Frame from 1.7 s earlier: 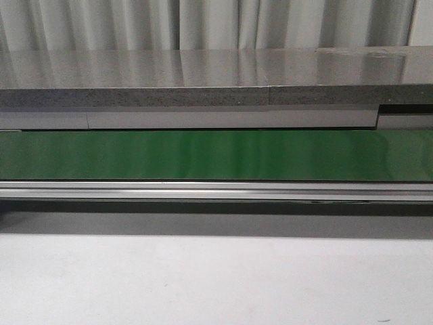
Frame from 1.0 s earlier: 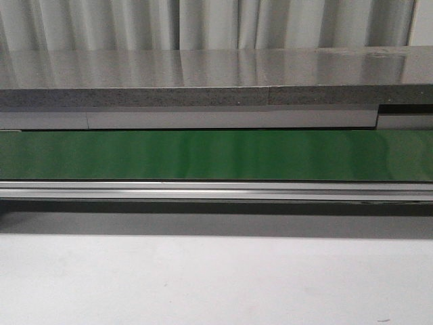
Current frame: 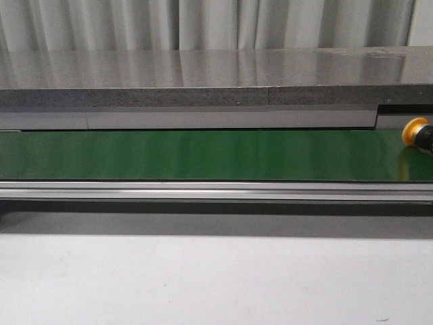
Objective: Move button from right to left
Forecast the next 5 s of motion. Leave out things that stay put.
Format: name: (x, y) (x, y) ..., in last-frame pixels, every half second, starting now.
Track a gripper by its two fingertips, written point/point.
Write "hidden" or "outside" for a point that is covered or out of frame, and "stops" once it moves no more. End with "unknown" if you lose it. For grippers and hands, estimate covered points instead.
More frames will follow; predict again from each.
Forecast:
yellow push button with black body: (430, 139) (407, 144) (376, 144) (343, 144) (312, 144) (282, 144) (249, 144) (217, 144) (188, 144) (159, 144) (128, 144)
black gripper: outside outside outside outside outside outside outside (12, 45)/(77, 26) (53, 65)/(115, 51) (95, 110)/(153, 98) (104, 147)/(160, 137)

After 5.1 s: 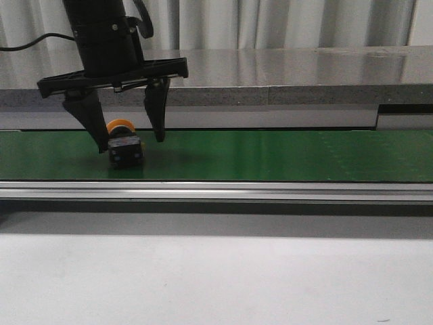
yellow push button with black body: (124, 144) (117, 142) (52, 82) hidden hidden hidden hidden hidden hidden hidden hidden
black gripper: (104, 151)/(160, 141) (99, 150)/(136, 142) (35, 89)/(72, 84) outside outside outside outside outside outside outside outside

